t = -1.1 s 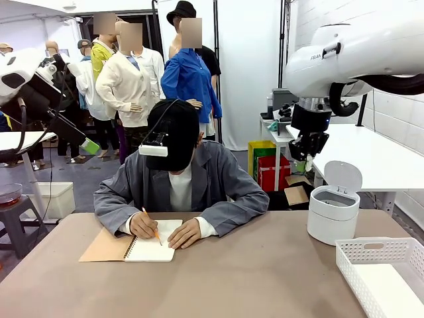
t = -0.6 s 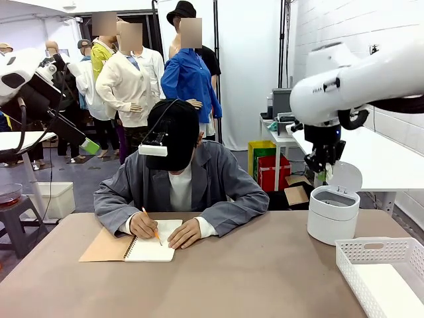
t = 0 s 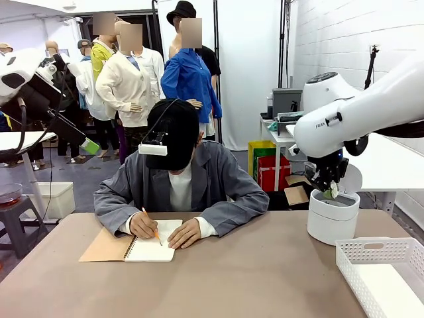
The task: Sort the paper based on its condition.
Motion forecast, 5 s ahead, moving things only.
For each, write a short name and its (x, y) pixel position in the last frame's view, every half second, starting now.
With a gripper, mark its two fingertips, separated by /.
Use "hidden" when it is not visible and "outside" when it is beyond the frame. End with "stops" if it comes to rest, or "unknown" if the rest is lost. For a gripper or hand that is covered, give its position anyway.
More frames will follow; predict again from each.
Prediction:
crumpled white paper: (333, 189) (335, 189) (337, 202) hidden hidden hidden hidden hidden hidden hidden hidden
robot's right gripper: (334, 193)/(327, 198) (336, 191)/(330, 196) (339, 189)/(327, 199) (342, 183)/(322, 199) (341, 180)/(320, 196) (328, 183)/(306, 193) (307, 179)/(288, 181) (270, 152)/(251, 152) (239, 138)/(223, 142) (218, 136)/(204, 142) (217, 138)/(204, 147)

